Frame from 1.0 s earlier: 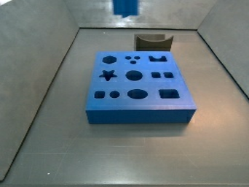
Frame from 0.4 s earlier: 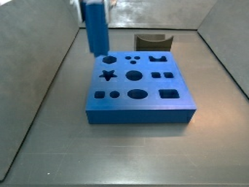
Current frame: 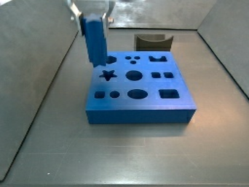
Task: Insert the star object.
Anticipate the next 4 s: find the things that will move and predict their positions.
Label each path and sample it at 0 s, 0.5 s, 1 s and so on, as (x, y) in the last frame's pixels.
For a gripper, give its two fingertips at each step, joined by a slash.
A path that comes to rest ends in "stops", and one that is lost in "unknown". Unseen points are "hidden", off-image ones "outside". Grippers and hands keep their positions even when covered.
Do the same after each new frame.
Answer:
blue star peg: (96, 41) (98, 54) (99, 57) (100, 56) (103, 56) (105, 57) (102, 62) (102, 71) (100, 75)
blue board with shaped holes: (137, 84) (137, 84) (137, 84) (137, 84) (137, 84) (137, 84) (135, 87) (132, 90) (130, 90)
gripper: (103, 36)/(85, 35) (104, 52)/(88, 50) (106, 51)/(90, 51) (106, 49)/(90, 51) (114, 51)/(98, 53) (111, 50)/(95, 54) (109, 56)/(93, 59) (108, 66)/(92, 68) (106, 71)/(91, 72)

